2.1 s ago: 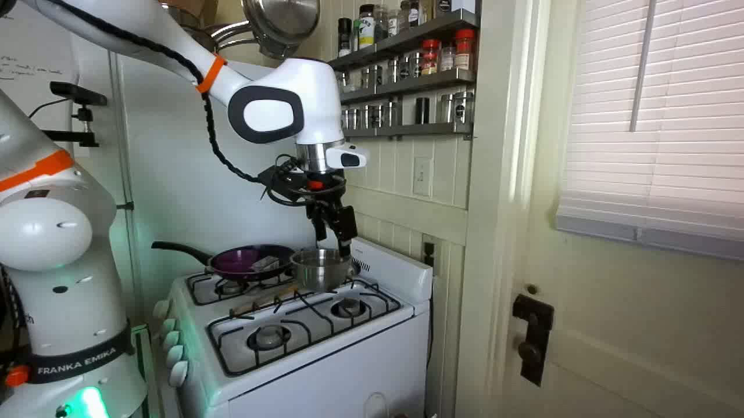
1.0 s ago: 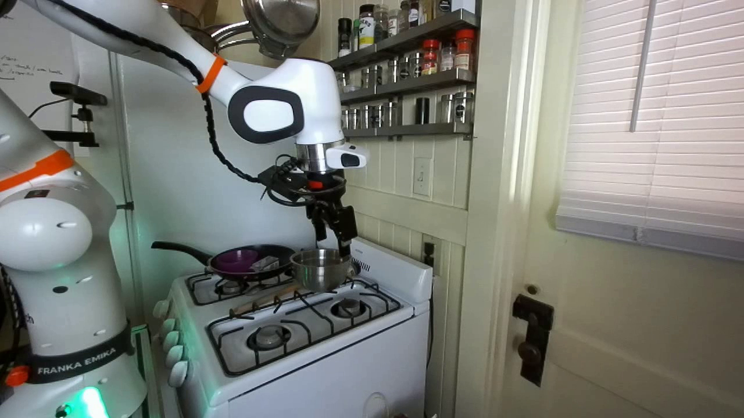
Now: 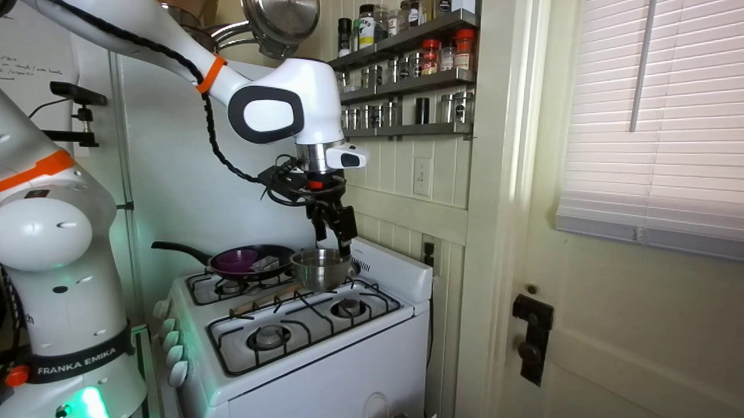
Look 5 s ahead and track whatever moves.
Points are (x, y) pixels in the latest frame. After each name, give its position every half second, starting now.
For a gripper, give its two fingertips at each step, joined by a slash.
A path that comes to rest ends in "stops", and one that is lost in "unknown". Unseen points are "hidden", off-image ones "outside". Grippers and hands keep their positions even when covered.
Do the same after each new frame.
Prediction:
gripper: (345, 255)/(323, 241) (345, 255)/(323, 241) (345, 255)/(323, 241) (345, 255)/(323, 241) (347, 252)/(324, 239) (353, 220)/(328, 219) (354, 180)/(331, 186) (354, 178)/(330, 184) (359, 153)/(336, 163) (357, 123)/(336, 135) (357, 116)/(336, 127)

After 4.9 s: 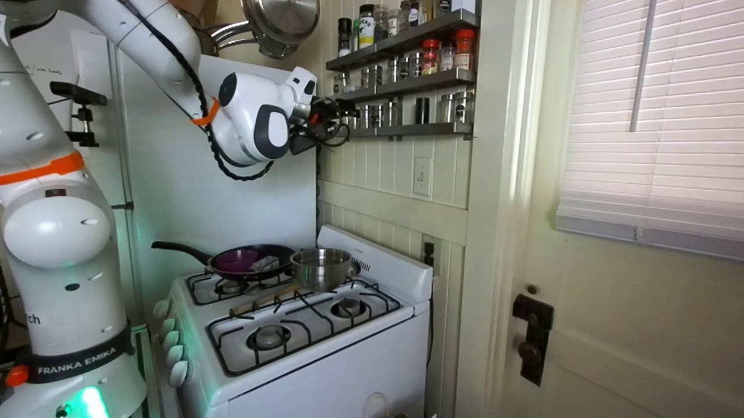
gripper: (357, 116)/(336, 127) (359, 108)/(338, 117) (371, 102)/(349, 108) (383, 107)/(362, 112) (390, 113)/(368, 118) (388, 114)/(367, 119) (392, 108)/(370, 112) (396, 111)/(374, 114) (399, 118)/(378, 120) (400, 122)/(379, 124) (396, 122)/(385, 123)

